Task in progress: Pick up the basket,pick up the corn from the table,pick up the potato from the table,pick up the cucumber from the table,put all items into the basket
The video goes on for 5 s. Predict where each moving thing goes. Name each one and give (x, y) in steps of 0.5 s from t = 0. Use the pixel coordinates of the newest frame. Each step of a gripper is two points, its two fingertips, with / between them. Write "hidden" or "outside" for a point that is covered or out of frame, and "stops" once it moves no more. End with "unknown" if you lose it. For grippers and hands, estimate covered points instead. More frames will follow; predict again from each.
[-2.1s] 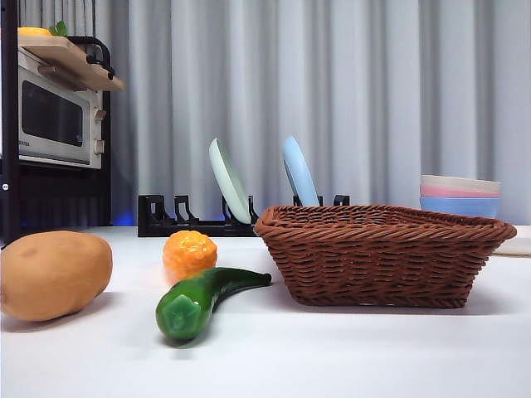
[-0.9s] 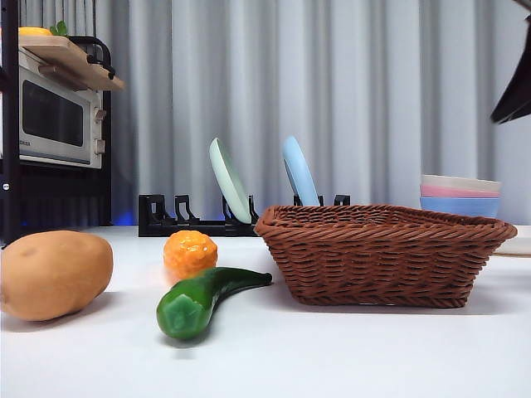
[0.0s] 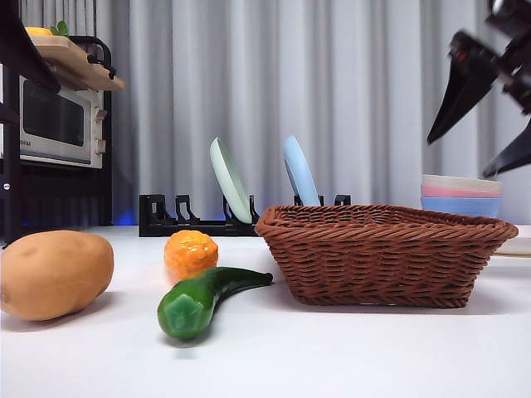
brown wicker basket: (384, 255) (384, 255) (394, 249) (423, 128) (436, 79) (435, 82) (391, 138) (366, 152) stops
orange-yellow corn cob: (190, 255) (190, 255) (190, 255) (190, 255) (184, 255) (167, 225) (241, 51) (308, 94) (322, 145) (321, 151) (321, 151)
left gripper: (59, 90)/(18, 120) (62, 91)/(21, 123) (70, 97)/(25, 130) (182, 147)/(117, 181) (216, 250)/(144, 269) (204, 229)/(147, 231) (281, 47)/(221, 55) (351, 77)/(285, 94) outside outside (102, 201)/(2, 192)
right gripper: (428, 143)/(484, 175) (394, 209)/(448, 222) (418, 223)/(431, 225) (447, 103)/(458, 104) (484, 44)/(495, 47) (481, 48)/(493, 52) (418, 109)/(429, 111) (389, 124)/(401, 126) stops

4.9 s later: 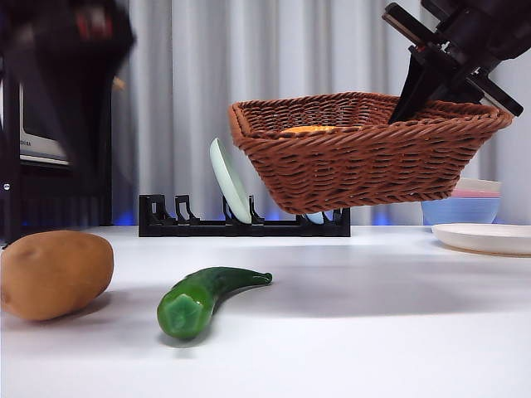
brown wicker basket: (367, 152) (367, 152) (367, 153) (347, 153) (329, 154) (331, 156) (358, 154) (421, 157) (448, 164) (447, 164) (428, 165)
orange-yellow corn cob: (321, 151) (321, 151) (321, 151) (298, 150) (277, 149) (278, 152) (311, 154) (377, 159) (398, 165) stops
tan potato: (55, 275) (55, 273) (51, 138) hidden (278, 107) (279, 126) (308, 133) (373, 142) (400, 149) (398, 149) (377, 148)
green pepper-shaped cucumber: (206, 298) (206, 298) (206, 298) (206, 298) (206, 298) (206, 298) (206, 298) (206, 298) (205, 299) (200, 253) (210, 40)
left gripper: (98, 187)/(0, 178) (126, 297)/(12, 283) (101, 156)/(0, 145) outside (328, 95)/(259, 121) outside (56, 58)/(0, 91) (227, 175)/(138, 192) (264, 297)/(188, 289) (231, 247)/(203, 239) (259, 56)/(212, 46)
right gripper: (389, 124)/(401, 126) (390, 124)/(402, 126) (389, 125)/(401, 127) (371, 121)/(383, 123) (355, 119)/(367, 120) (356, 121)/(367, 123) (380, 126)/(392, 128) (446, 133)/(457, 135) (477, 136)/(488, 138) (475, 136)/(487, 138) (455, 134)/(466, 136)

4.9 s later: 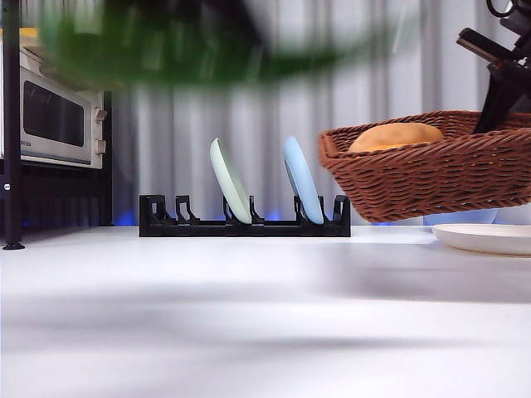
brown wicker basket: (446, 165) (360, 164) (327, 164) (294, 216) (268, 258) stops
tan potato: (396, 149) (306, 141) (272, 135) (256, 191) (245, 235) stops
green pepper-shaped cucumber: (203, 50) (235, 2) hidden hidden hidden hidden hidden hidden hidden hidden hidden
left gripper: (259, 56)/(212, 46) outside (266, 102)/(239, 114) outside outside outside outside outside outside outside outside
right gripper: (473, 136)/(485, 138) (385, 126)/(397, 128) (353, 123)/(365, 125) (340, 180)/(352, 182) (331, 226)/(357, 227) (334, 102)/(403, 143) outside outside (460, 0)/(481, 22) stops

